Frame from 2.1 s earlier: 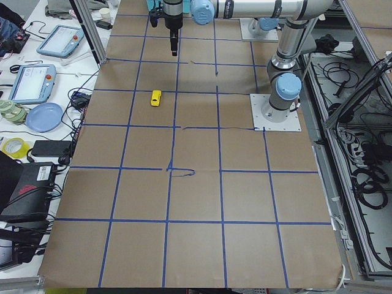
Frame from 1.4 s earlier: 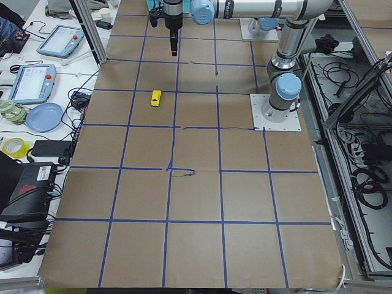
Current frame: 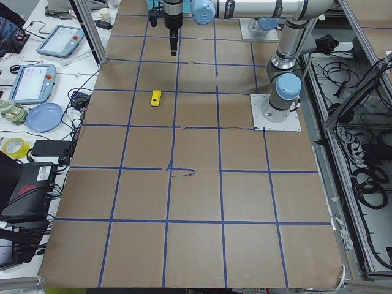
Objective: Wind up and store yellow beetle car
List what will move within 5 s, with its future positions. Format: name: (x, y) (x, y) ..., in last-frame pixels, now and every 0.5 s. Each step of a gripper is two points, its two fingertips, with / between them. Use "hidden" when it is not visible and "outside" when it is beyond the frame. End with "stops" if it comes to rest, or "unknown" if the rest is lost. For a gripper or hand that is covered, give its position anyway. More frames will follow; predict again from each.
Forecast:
robot's left gripper: (174, 56)/(174, 44) (174, 55)/(174, 42) (174, 55)/(174, 43) (175, 56)/(175, 44) (172, 63)/(168, 50) (172, 69)/(159, 59) (167, 78)/(151, 73) (164, 87)/(148, 87) (163, 93)/(147, 95) (165, 96)/(150, 98) (166, 97)/(151, 97)

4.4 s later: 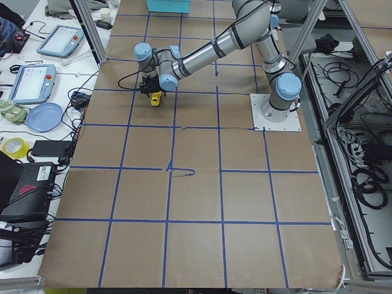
yellow beetle toy car: (156, 98) (156, 97) (156, 95) (156, 93) (157, 89) (156, 90) (156, 94) (155, 100) (154, 107) (153, 113) (153, 120)
robot's left gripper: (165, 96)/(150, 97) (166, 96)/(151, 97) (162, 97)/(155, 97) (159, 88)/(152, 88) (160, 85)/(153, 85) (161, 88)/(154, 88) (160, 93)/(154, 92) (158, 99)/(151, 98) (158, 105)/(151, 104) (157, 111)/(150, 111) (157, 118)/(150, 118)

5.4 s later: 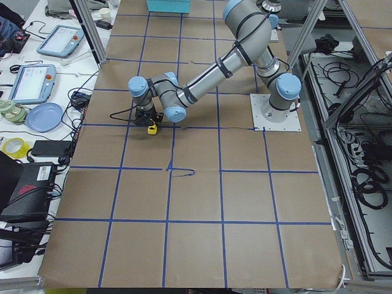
yellow beetle toy car: (153, 127) (156, 115) (159, 100) (164, 71) hidden hidden hidden hidden hidden hidden hidden
robot's left gripper: (157, 125)/(150, 125) (158, 127)/(147, 126) (157, 119)/(141, 115) (155, 97)/(143, 85) (158, 72)/(154, 58) (169, 64)/(168, 50) (173, 63)/(173, 49) (176, 59)/(177, 46) (179, 52)/(180, 40) (181, 50)/(183, 38) (183, 51)/(185, 39)
robot's right gripper: outside outside outside outside outside outside outside outside (180, 0)/outside (172, 8)/(160, 8) (175, 13)/(164, 13)

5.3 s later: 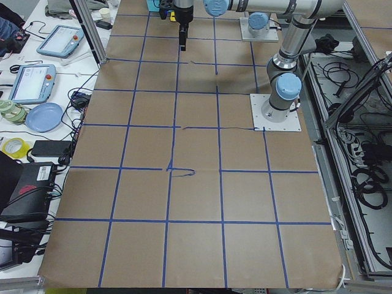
robot's right gripper: (177, 13)/(165, 13) (179, 15)/(169, 15) (180, 17)/(172, 17) (178, 13)/(172, 12) (174, 3)/(169, 1) outside outside outside outside (171, 1)/outside (171, 1)/outside

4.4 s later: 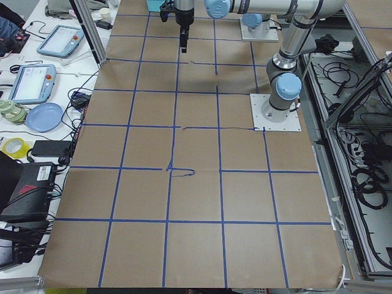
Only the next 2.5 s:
robot's right gripper: (171, 0)/outside (171, 1)/outside outside outside outside outside

